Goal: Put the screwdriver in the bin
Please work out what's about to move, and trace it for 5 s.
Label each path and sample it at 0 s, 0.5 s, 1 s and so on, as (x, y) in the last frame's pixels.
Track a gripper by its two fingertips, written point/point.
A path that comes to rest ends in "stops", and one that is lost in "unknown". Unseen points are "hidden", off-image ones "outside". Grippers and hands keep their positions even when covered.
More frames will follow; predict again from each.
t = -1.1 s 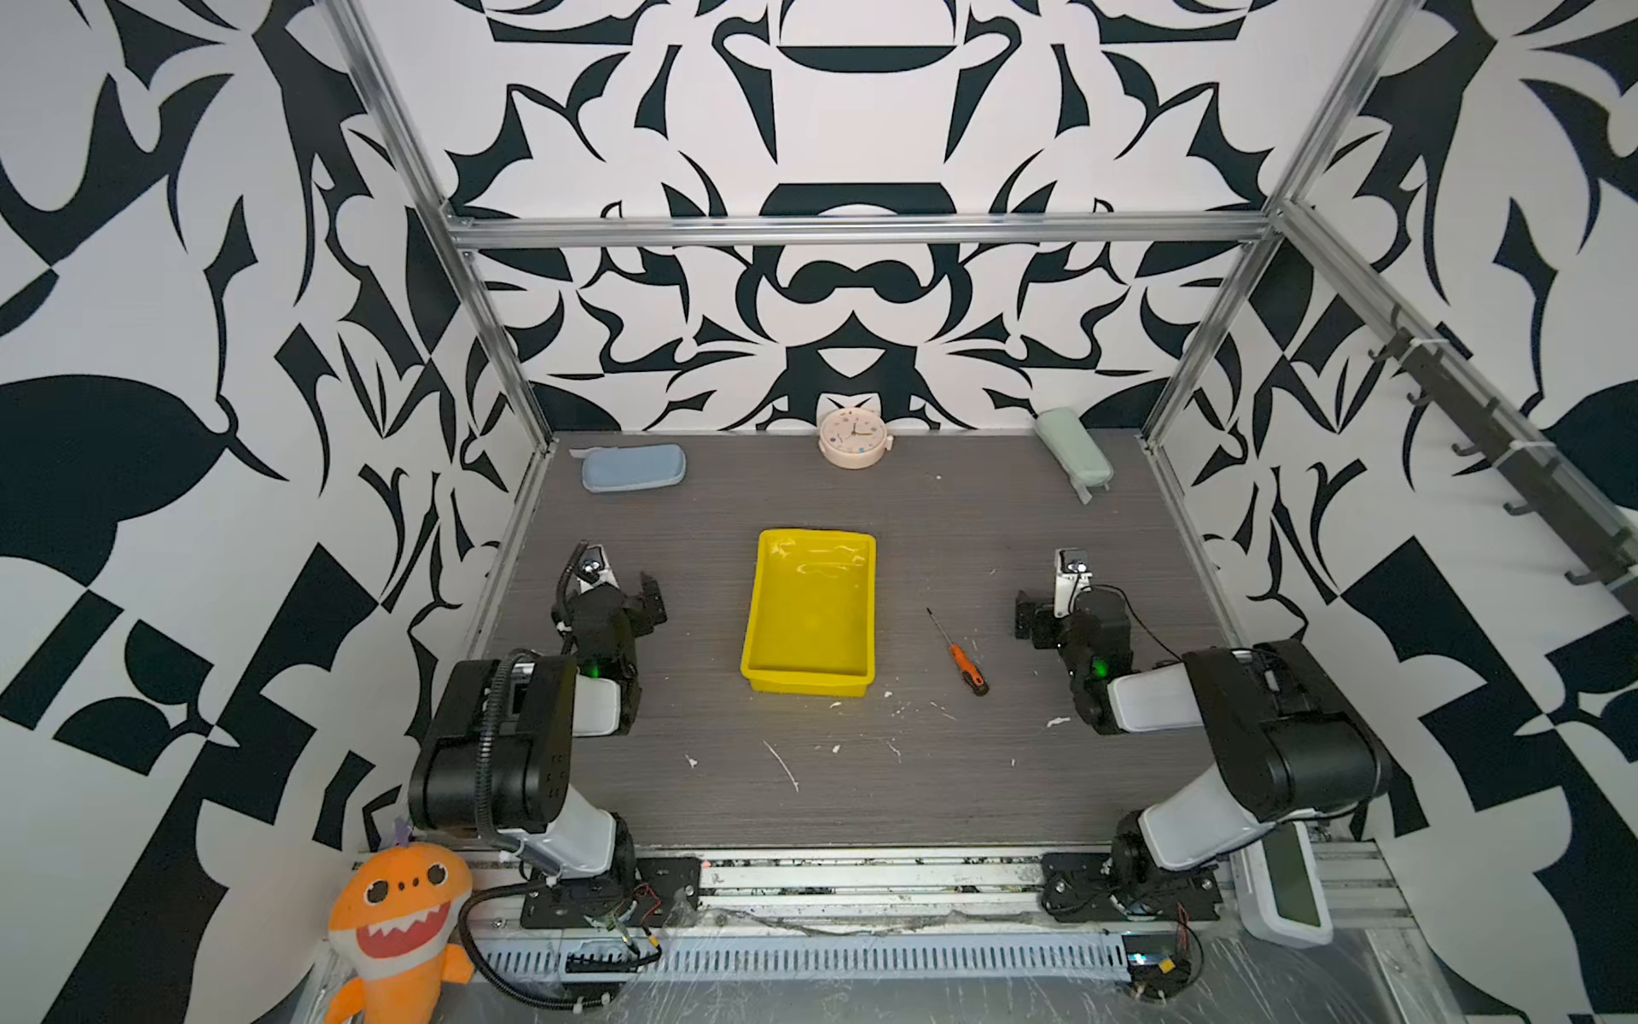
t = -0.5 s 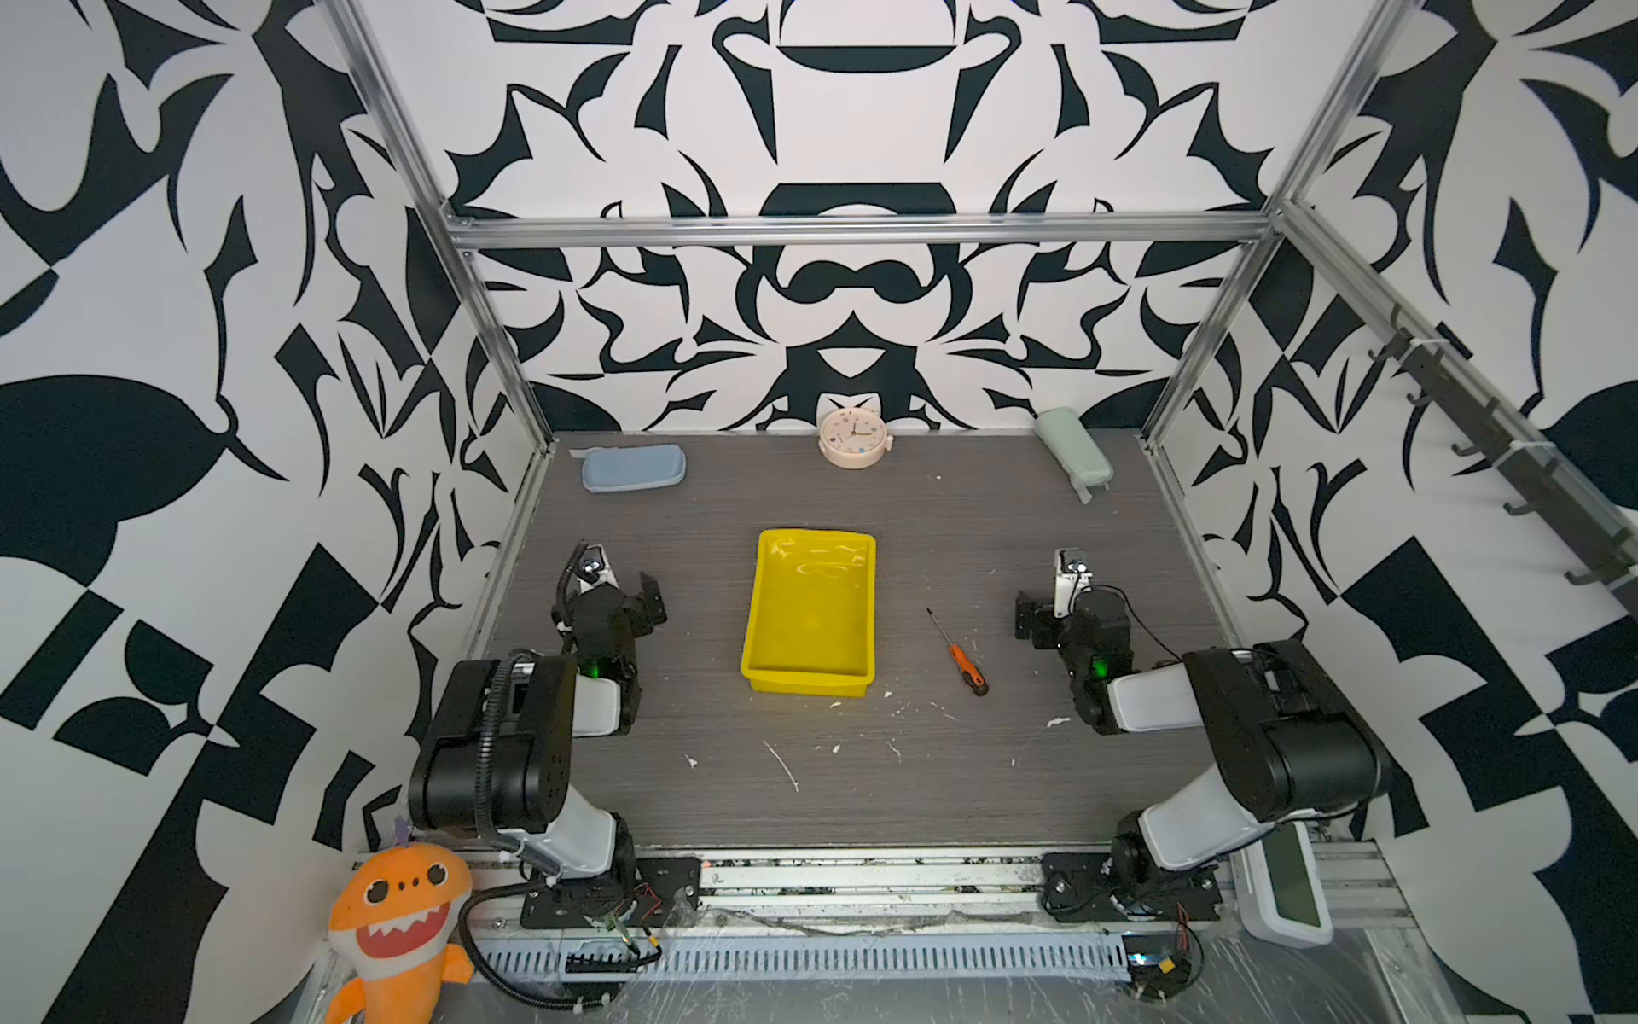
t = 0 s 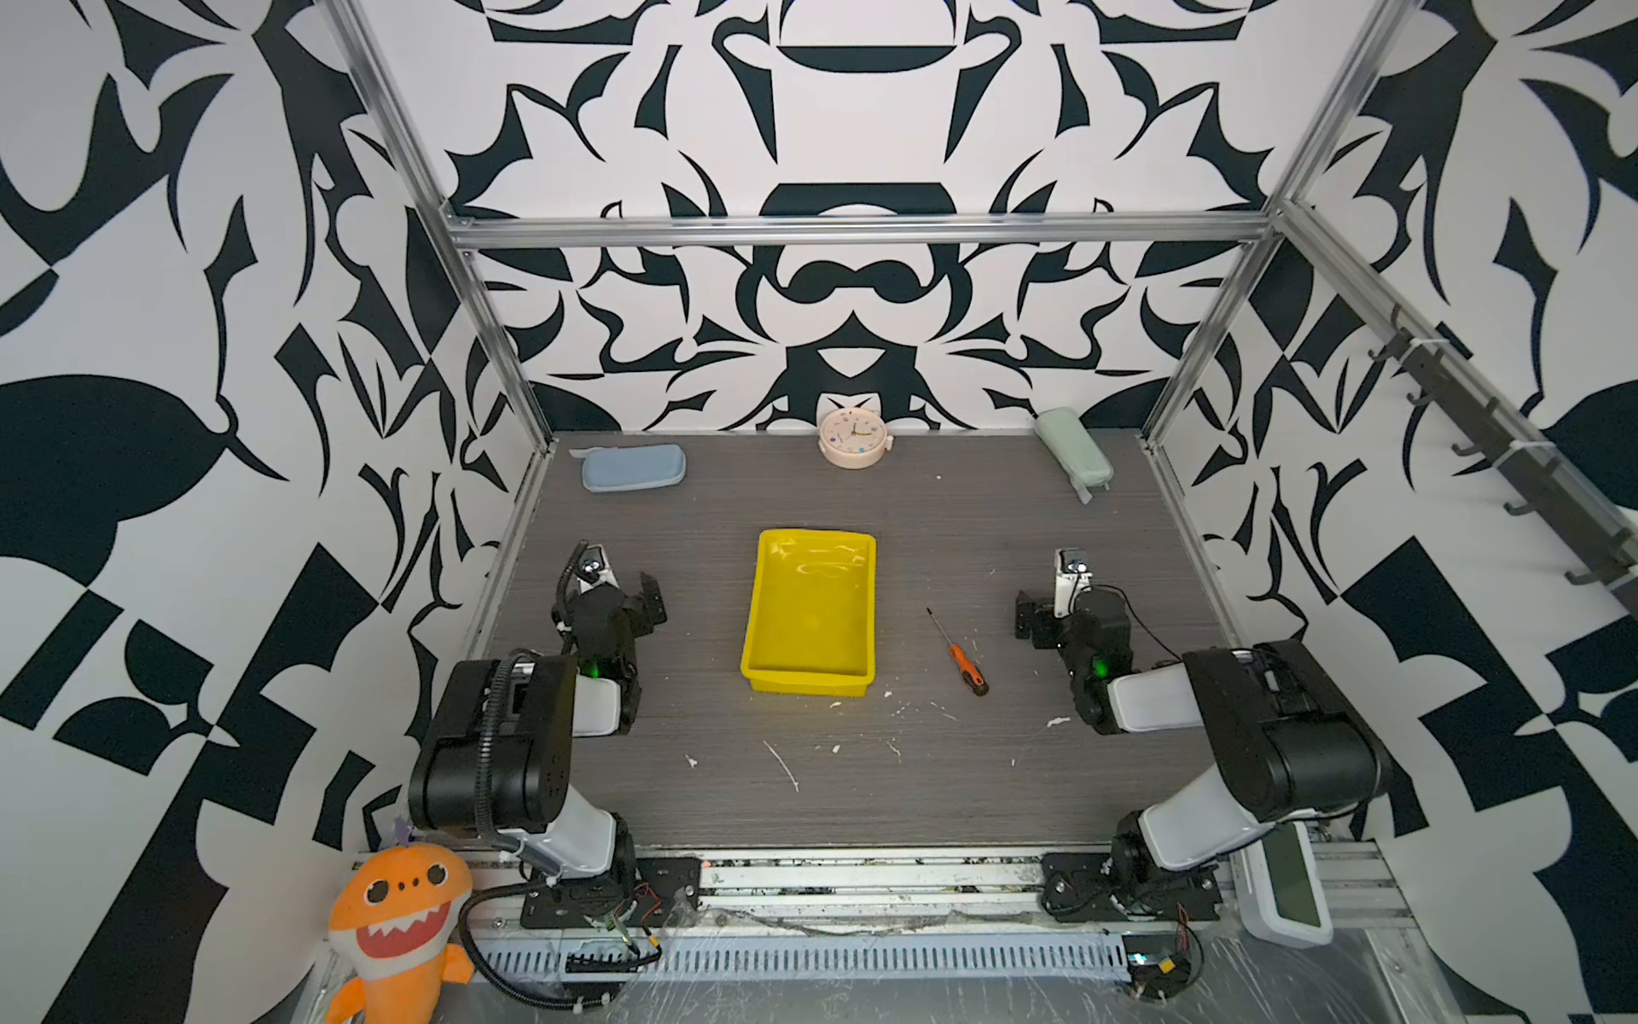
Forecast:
left gripper: (573, 584)/(645, 573) (580, 585)/(656, 576) (591, 586)/(676, 581) (628, 553)/(713, 550) (598, 621)/(659, 616) (593, 636)/(642, 633) (599, 629)/(653, 636) (600, 625)/(654, 628) (618, 606)/(672, 602) (654, 567)/(709, 556) (650, 550)/(707, 540)
right gripper: (1021, 594)/(1106, 591) (1021, 595)/(1107, 592) (1021, 596)/(1108, 594) (1047, 543)/(1134, 542) (1081, 555)/(1162, 570) (991, 617)/(1066, 628) (977, 622)/(1054, 631) (940, 642)/(988, 636) (939, 656)/(981, 644) (946, 671)/(980, 656) (942, 664)/(970, 652)

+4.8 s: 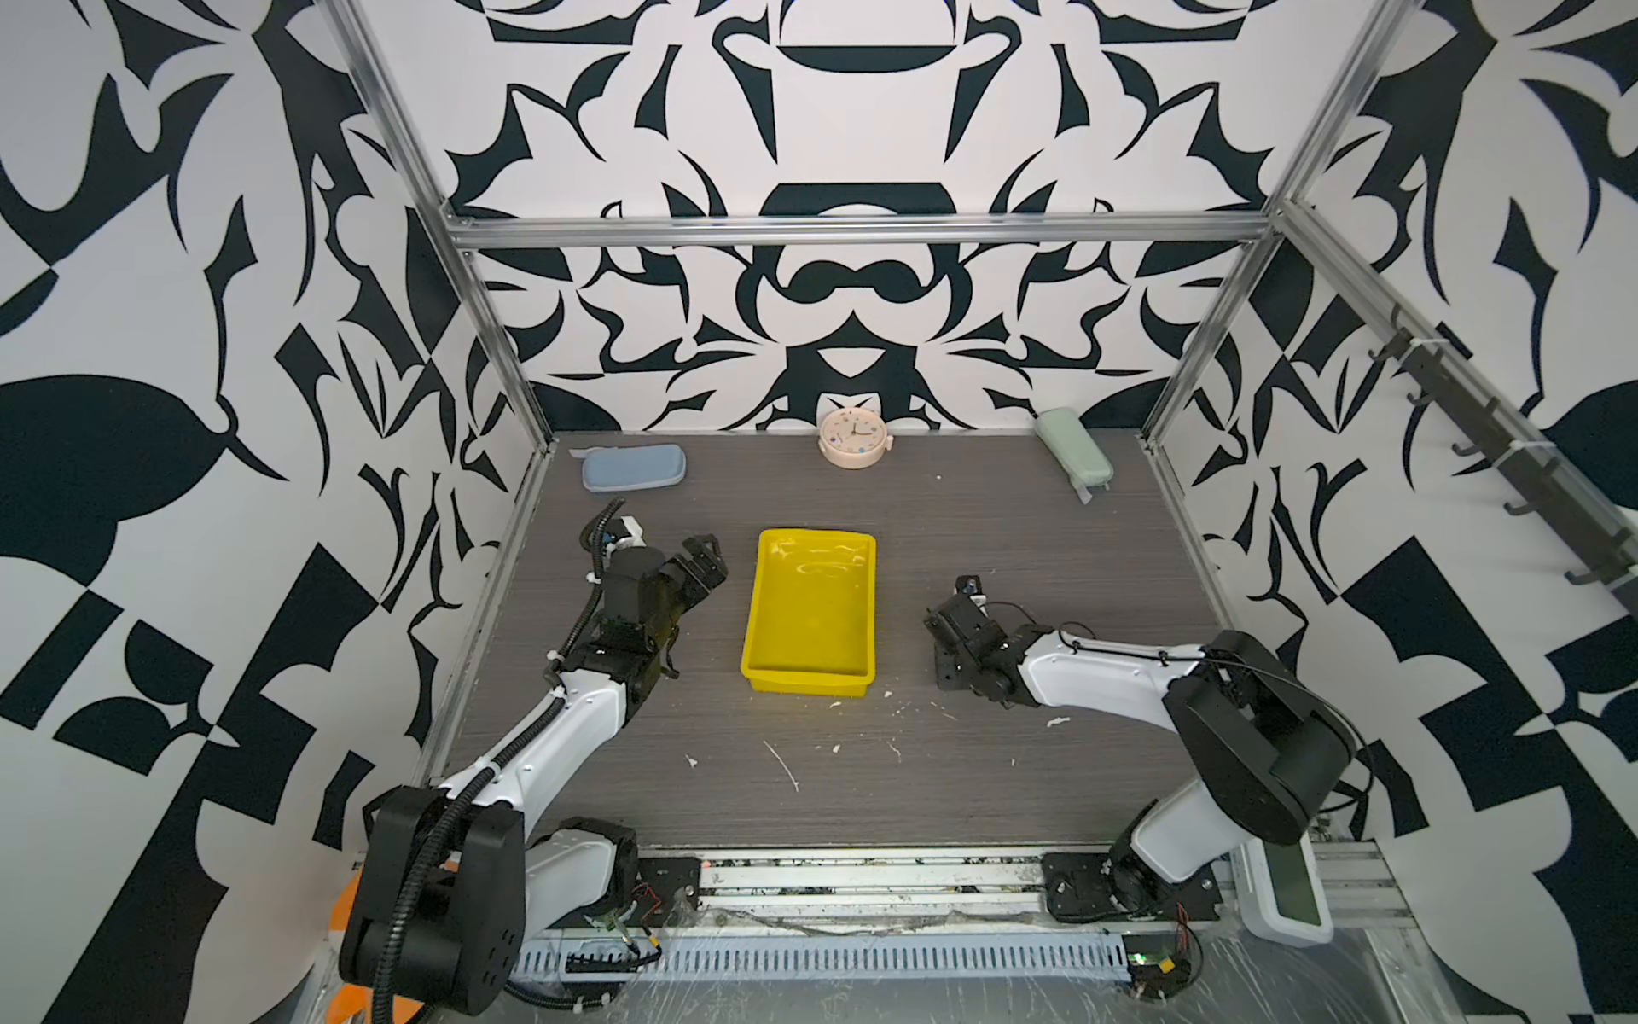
orange-handled screwdriver: hidden hidden hidden hidden (803, 624) (836, 622) stops
left gripper: (650, 550)/(709, 538) (650, 550)/(704, 542) (655, 548)/(706, 546) (655, 550)/(706, 547) (655, 550)/(706, 548) (654, 550)/(706, 547) (648, 543)/(702, 543) (643, 543)/(696, 540) (616, 552)/(677, 543) (601, 580)/(676, 573) (583, 588)/(659, 581)
right gripper: (942, 671)/(973, 658) (942, 656)/(968, 646) (892, 626)/(915, 615) (798, 605)/(821, 594) (780, 618)/(812, 611) (800, 591)/(859, 575) (981, 570)/(1086, 564) (1034, 595)/(1124, 592) (1029, 606)/(1117, 603) (1025, 596)/(1111, 594) (1024, 591)/(1108, 589)

